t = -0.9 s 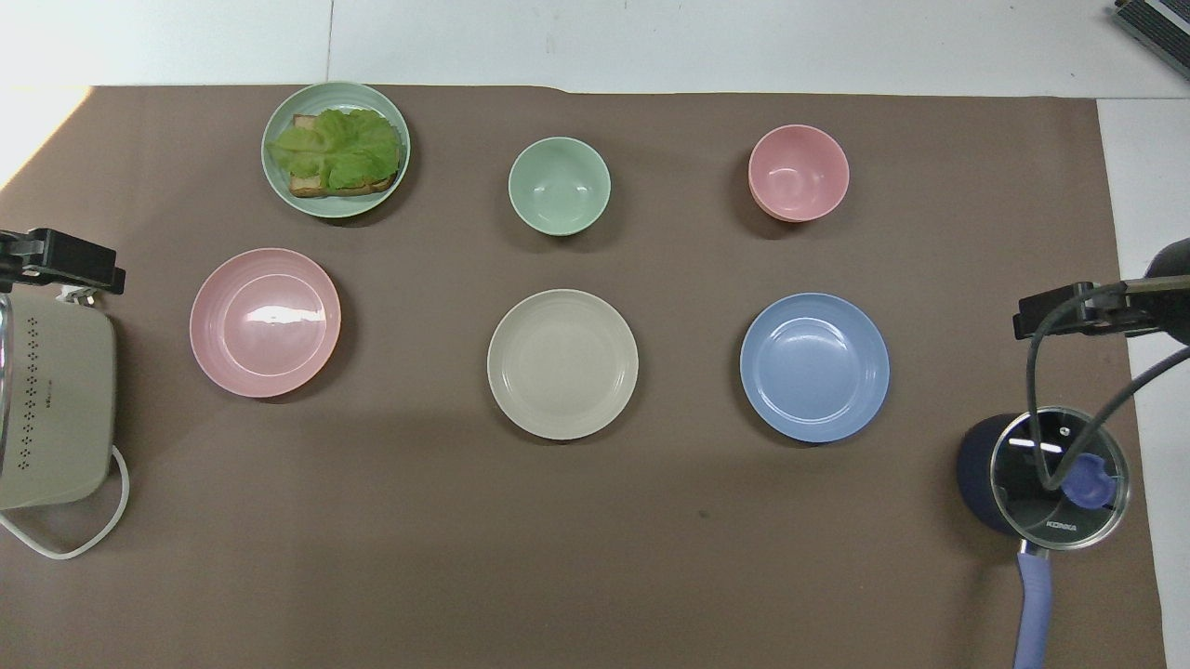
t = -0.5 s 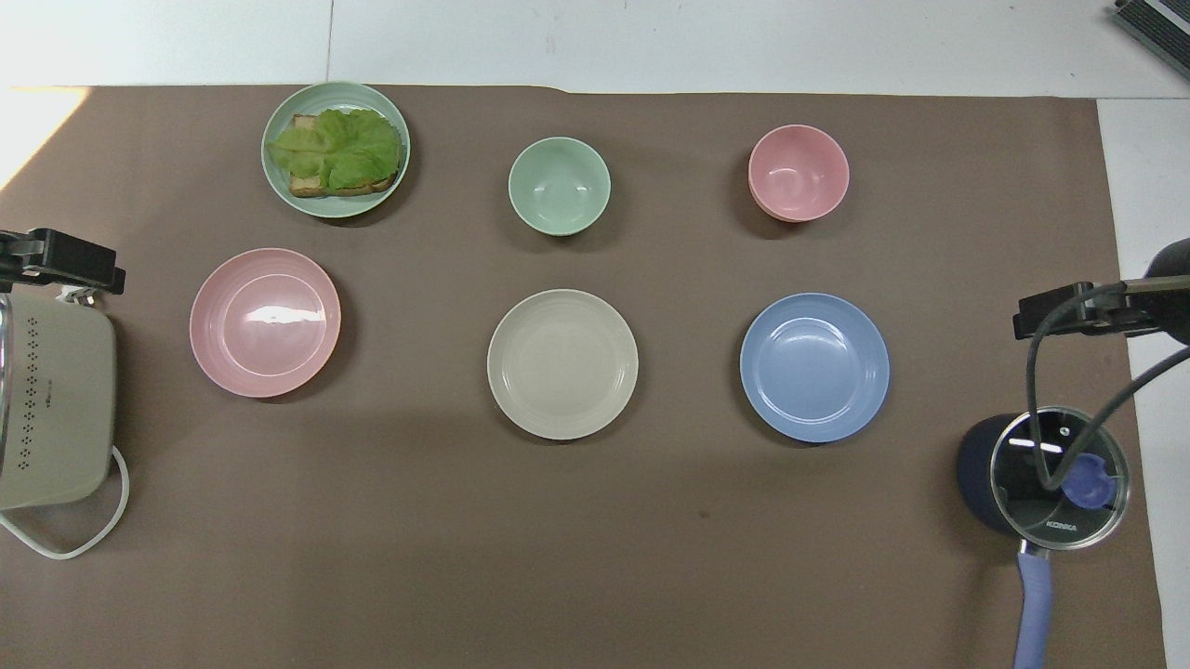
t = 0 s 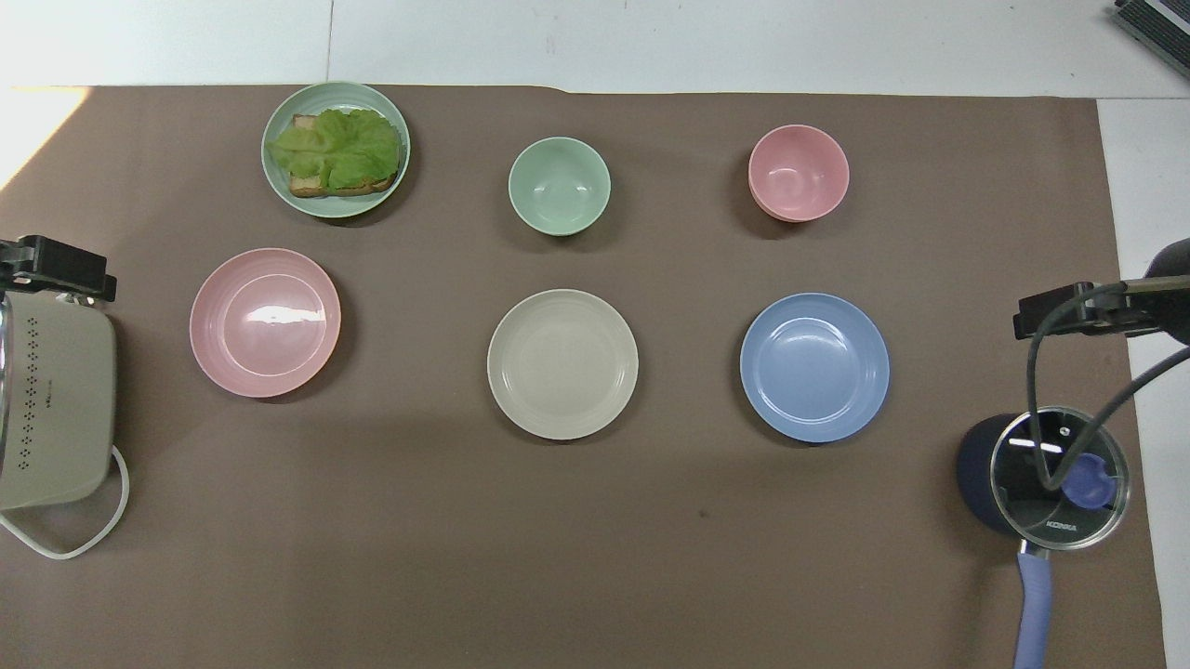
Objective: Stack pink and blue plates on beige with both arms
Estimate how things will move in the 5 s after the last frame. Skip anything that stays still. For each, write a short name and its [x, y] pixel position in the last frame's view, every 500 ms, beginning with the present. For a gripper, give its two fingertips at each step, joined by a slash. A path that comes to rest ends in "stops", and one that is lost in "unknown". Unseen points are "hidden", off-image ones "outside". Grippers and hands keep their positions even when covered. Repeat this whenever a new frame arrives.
pink plate: [266, 322] [266, 322] [266, 322] [266, 322] [273, 329] [306, 331] [478, 346] [555, 358] stops
robot's left gripper: [104, 289]/outside [194, 328]/[113, 332] [211, 326]/[140, 337] [224, 340]/[175, 360] [204, 355]/[202, 356] [214, 352]/[211, 353] [424, 365]/[421, 366] [483, 358]/[474, 361] [472, 337]/[410, 354] [332, 285]/[254, 291] [214, 261]/[116, 255]
robot's right gripper: [1128, 325]/[1024, 327] [1128, 325]/[1024, 327] [1129, 325]/[1024, 327] [1129, 326]/[1025, 327] [1129, 326]/[1025, 327] [1130, 326]/[1025, 327] [1130, 326]/[1025, 327] [1133, 321]/[1028, 321] [1091, 324]/[996, 324] [992, 307]/[916, 309] [921, 326]/[860, 331]

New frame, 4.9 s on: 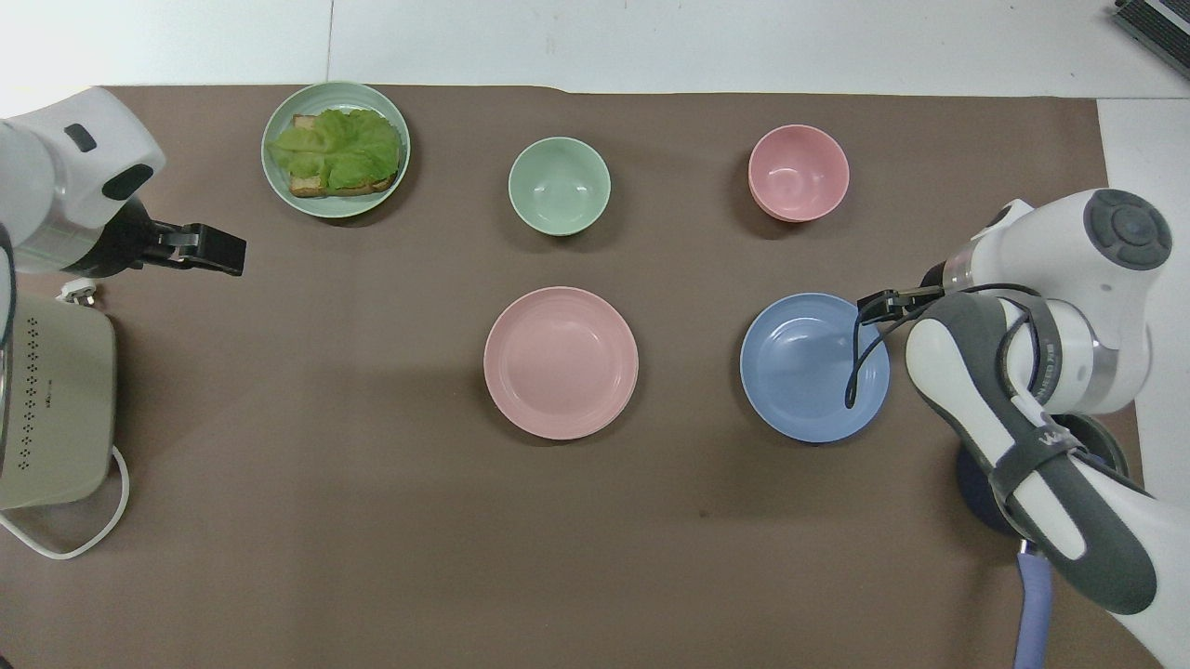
blue plate: [814, 366] [807, 363] [803, 360] [787, 347] [703, 321] [601, 328] [571, 346] [563, 358] stops
robot's left gripper: [232, 262]/[139, 256] [177, 260]/[72, 256] [151, 259]/[45, 258] stops
robot's right gripper: [935, 314]/[870, 318] [892, 345]/[859, 348] [875, 350]/[870, 351] [883, 341]/[880, 342] [783, 311]/[780, 311] [674, 324]/[672, 324] [648, 346]/[645, 346] [674, 327]/[632, 326] [745, 294]/[676, 286] [941, 277]/[862, 260] [1043, 299]/[955, 278]

